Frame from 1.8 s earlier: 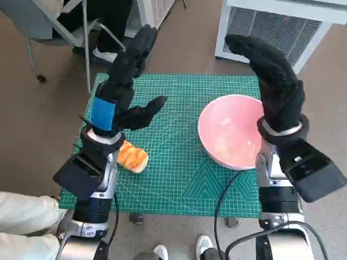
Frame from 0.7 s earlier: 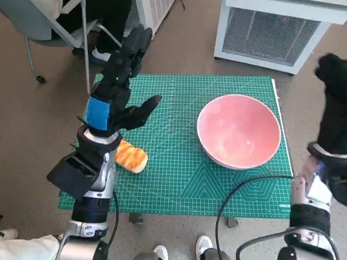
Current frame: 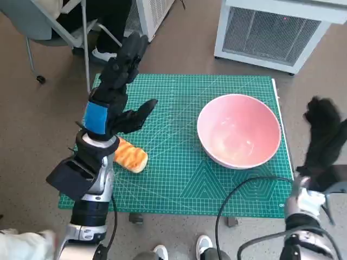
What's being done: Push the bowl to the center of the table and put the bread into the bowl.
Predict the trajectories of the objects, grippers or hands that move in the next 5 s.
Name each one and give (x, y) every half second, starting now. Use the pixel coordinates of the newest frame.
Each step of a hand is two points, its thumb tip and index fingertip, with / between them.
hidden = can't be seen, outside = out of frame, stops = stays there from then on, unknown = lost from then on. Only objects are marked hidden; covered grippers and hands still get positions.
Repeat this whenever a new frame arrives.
pink bowl: (239, 132) (239, 132) (226, 131) (212, 130) (201, 129) stops
left robot hand: (156, 101)/(145, 37) (153, 101)/(144, 37) (150, 104)/(139, 39) (147, 106)/(134, 42) (141, 109)/(127, 46) (125, 119)/(114, 62) (111, 138)/(120, 92) (115, 159)/(132, 122) (120, 166)/(140, 137) (123, 164)/(146, 140) (123, 165)/(144, 148)
right robot hand: (346, 121)/(321, 100) (319, 123)/(296, 114) (301, 112)/(278, 104) (283, 101)/(260, 95) (269, 89)/(246, 85) (278, 71)/(251, 63) (299, 54)/(250, 26) (304, 71)/(228, 32) (303, 78)/(227, 40) stops

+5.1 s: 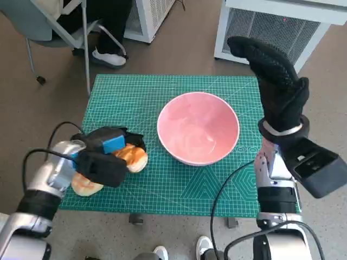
long striped bread: (128, 155) (128, 109) (170, 95) (190, 110) (195, 136) (203, 131) (202, 133) (195, 140) (192, 142) stops
left robot hand: (123, 165)/(144, 149) (121, 125)/(146, 99) (163, 113)/(190, 80) (184, 128)/(208, 100) (188, 141)/(215, 113) (165, 139)/(191, 101) (136, 152)/(161, 110) (104, 175)/(126, 133) (90, 187)/(111, 148) (89, 192)/(109, 158) (89, 192)/(105, 169)
right robot hand: (305, 79)/(229, 41) (307, 79)/(231, 41) (305, 80)/(230, 41) (309, 81)/(233, 41) (313, 83)/(235, 41) (313, 85)/(235, 42) (310, 85)/(233, 43) (306, 85)/(230, 46) stops

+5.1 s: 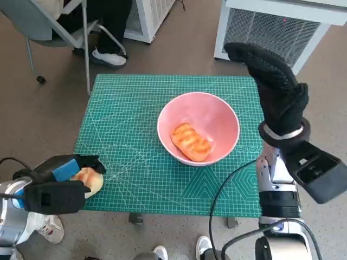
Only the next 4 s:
round bread bun: (87, 181) (94, 154) (124, 122) (175, 101) (200, 108) (203, 118) (204, 123) stops
left robot hand: (89, 190)/(104, 171) (96, 164)/(110, 146) (124, 135)/(138, 118) (174, 114)/(190, 101) (199, 119)/(219, 104) (203, 119)/(222, 87) (207, 109)/(220, 51) (202, 96)/(193, 22) (178, 94)/(165, 20)
right robot hand: (304, 85)/(227, 47) (303, 84)/(227, 46) (302, 84)/(226, 47) (301, 84)/(225, 47) (302, 85)/(226, 47) (306, 85)/(228, 45) (311, 84)/(232, 42) (315, 79)/(232, 33) (313, 73)/(230, 26)

